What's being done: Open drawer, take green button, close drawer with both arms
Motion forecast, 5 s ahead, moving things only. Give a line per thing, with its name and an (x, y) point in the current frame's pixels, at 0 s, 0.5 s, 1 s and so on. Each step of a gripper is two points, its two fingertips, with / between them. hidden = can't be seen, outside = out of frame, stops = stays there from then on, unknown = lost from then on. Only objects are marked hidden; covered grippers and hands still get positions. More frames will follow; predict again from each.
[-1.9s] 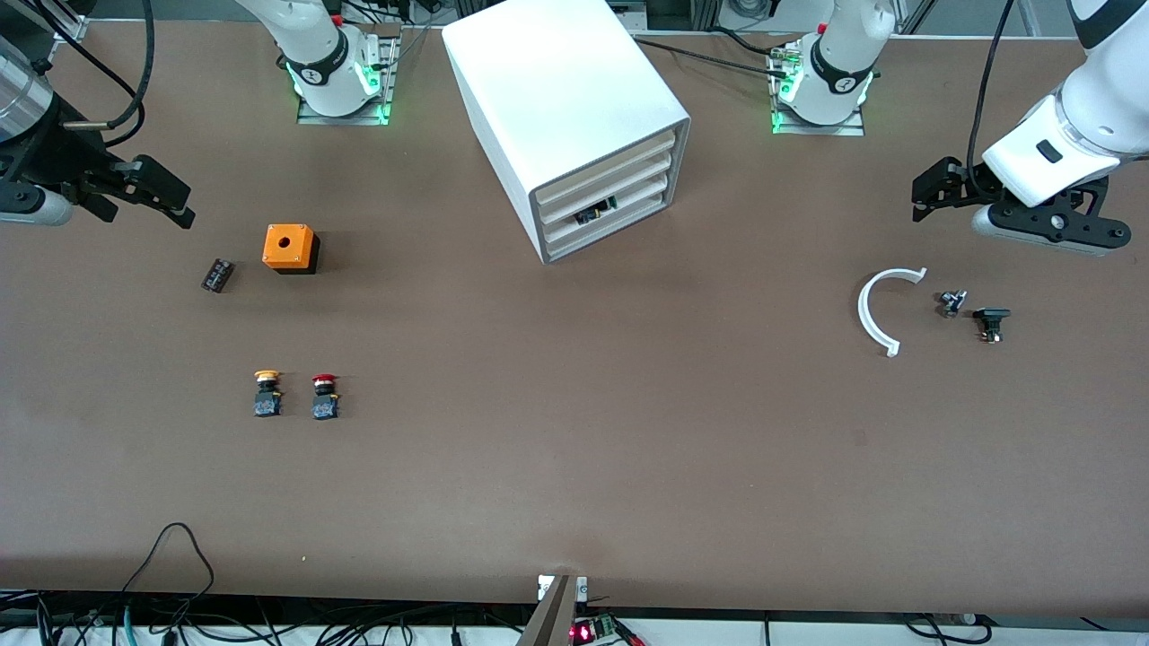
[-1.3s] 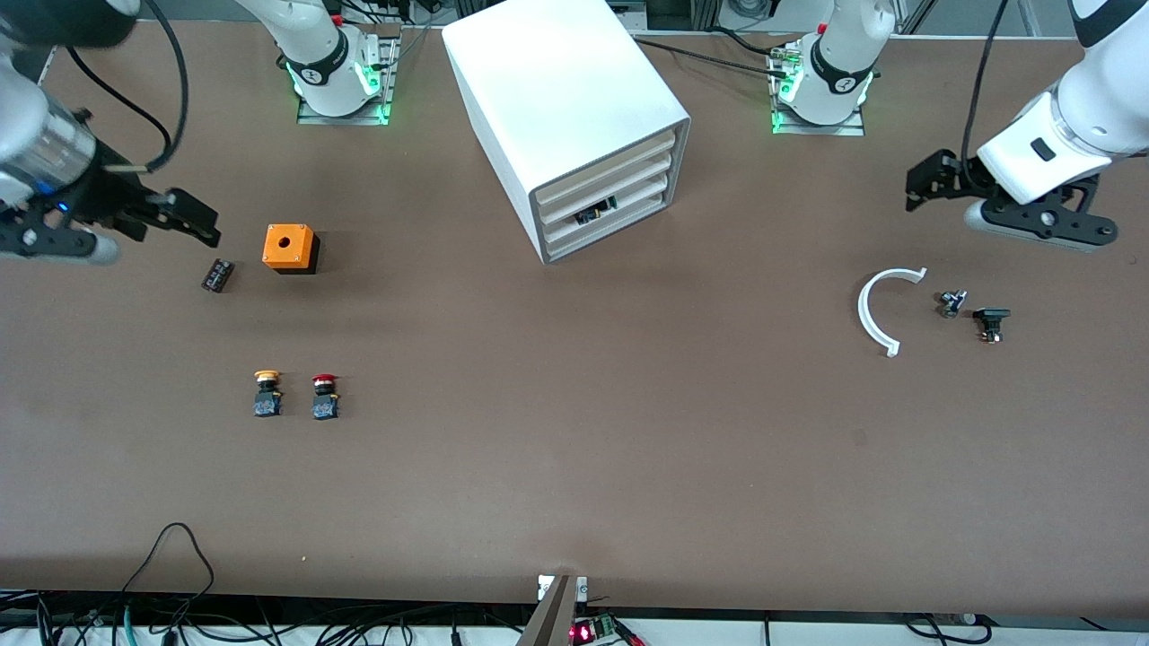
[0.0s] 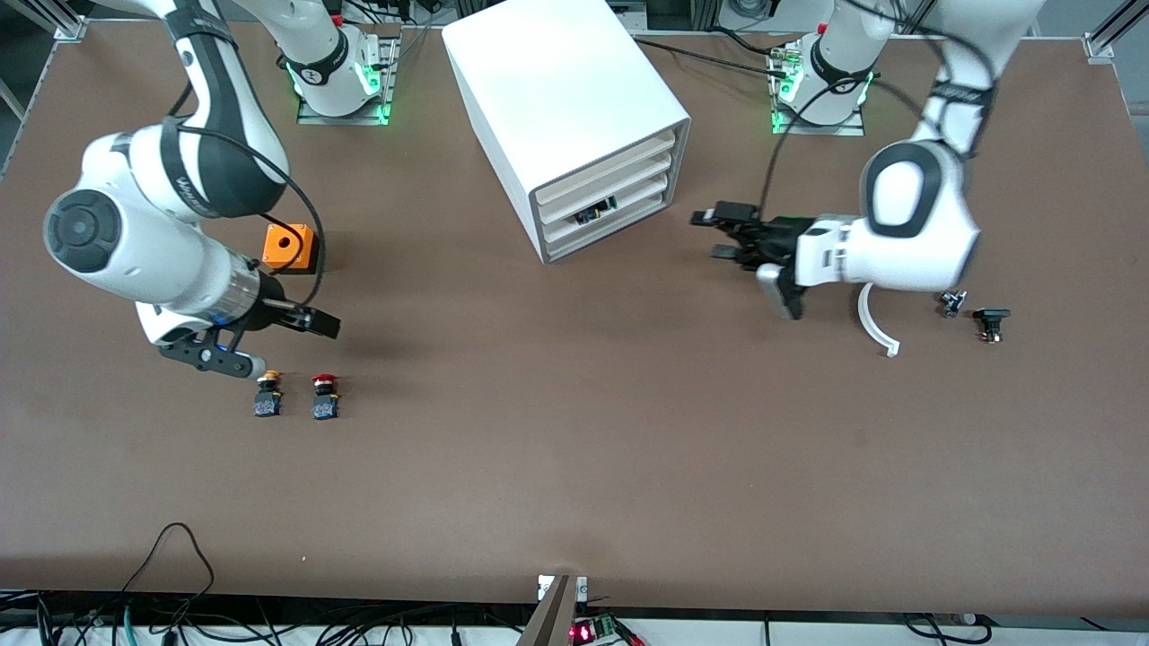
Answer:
green push button: (594, 210) (594, 210) (594, 210) (594, 210) (595, 211) (607, 232) (627, 264) (641, 290) stops
white drawer: (578, 167) (578, 167) (578, 167) (578, 167) (578, 168) (590, 186) (608, 216) (622, 242) stops
robot's left gripper: (691, 219)/(710, 249) (660, 219)/(667, 244) (649, 201)/(653, 221) (635, 186)/(637, 204) (629, 189)/(629, 194) (638, 208)/(638, 211) (665, 250)/(665, 252) (679, 273)/(680, 280) (711, 275)/(723, 297) (772, 272)/(804, 297) (833, 279)/(886, 300)
robot's right gripper: (280, 318)/(332, 332) (326, 331)/(375, 353) (364, 332)/(411, 360) (400, 335)/(443, 372) (436, 329)/(474, 371) (472, 318)/(505, 364) (535, 291)/(565, 339) (584, 282)/(612, 327) (610, 286)/(636, 327) (615, 292)/(640, 332) (624, 291)/(643, 322)

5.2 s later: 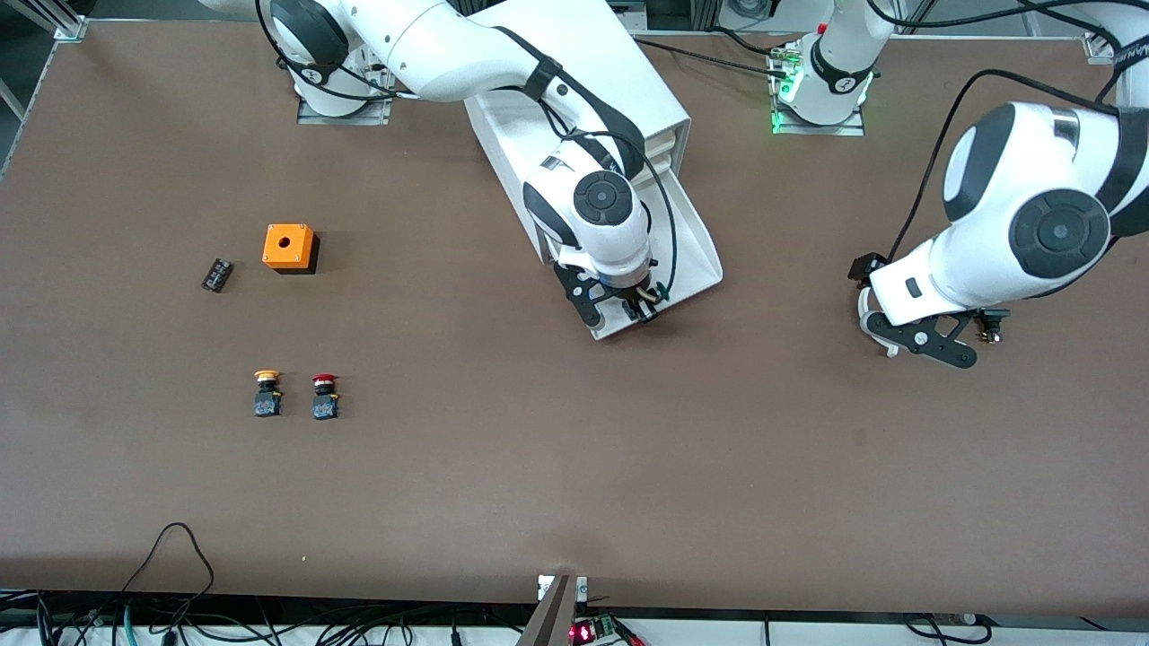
green push button: (644, 298) (643, 298) (625, 300) (537, 340) (452, 377) (385, 398) (372, 406) (381, 409) stops
white drawer: (627, 249) (627, 249) (627, 249) (627, 249) (627, 249) (627, 249) (611, 222) (588, 185) (582, 174) (579, 168) (576, 163)
robot's left gripper: (861, 282)/(921, 305) (849, 297)/(910, 320) (811, 321)/(868, 327) (734, 339)/(785, 331) (683, 345)/(727, 329) (659, 328)/(700, 309) (643, 304)/(685, 287) (615, 260)/(656, 242) (603, 240)/(645, 224) (597, 229)/(640, 214) (596, 226)/(639, 211)
robot's right gripper: (629, 297)/(640, 316) (626, 296)/(637, 313) (605, 306)/(621, 322) (526, 358)/(545, 371) (430, 386)/(452, 394) (362, 411)/(385, 412) (349, 424)/(370, 425) (365, 419)/(384, 419) (348, 422)/(385, 423) (254, 419)/(307, 424) (203, 364)/(261, 370)

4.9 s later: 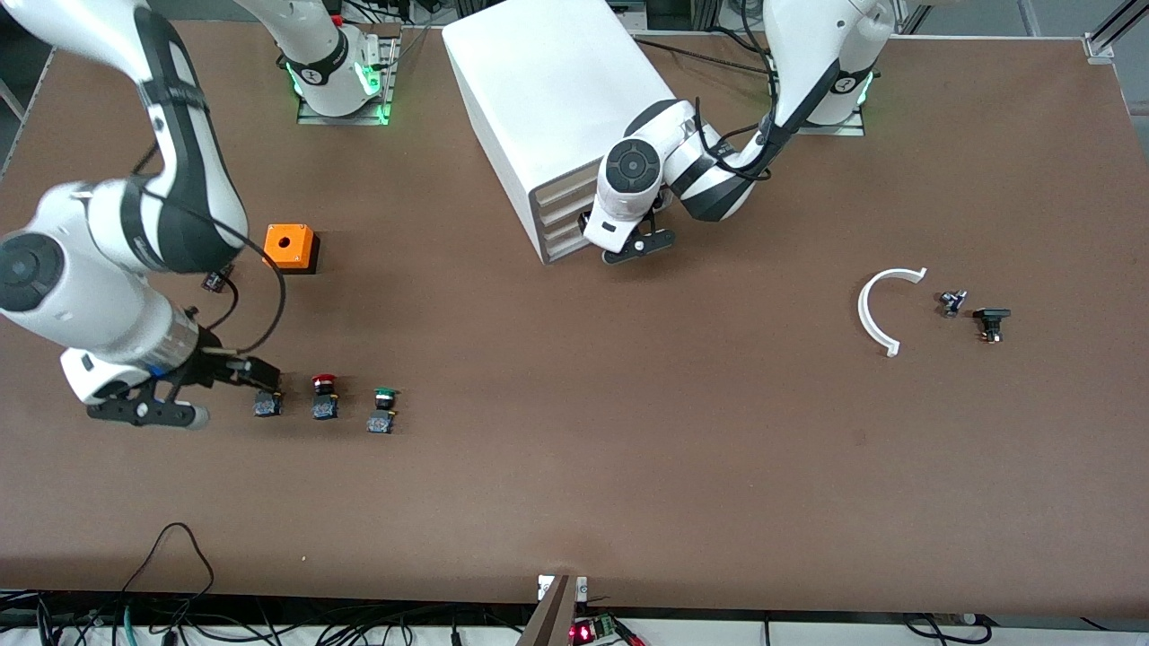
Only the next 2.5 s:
robot's left gripper: (595, 226)/(638, 211) (624, 235)/(672, 223) (741, 264)/(799, 270) (835, 262)/(906, 274) (929, 239)/(1006, 249) (912, 232)/(985, 244)
robot's right gripper: (213, 382)/(270, 389) (153, 282)/(219, 289) (121, 229)/(192, 237) (115, 211)/(187, 219) stops

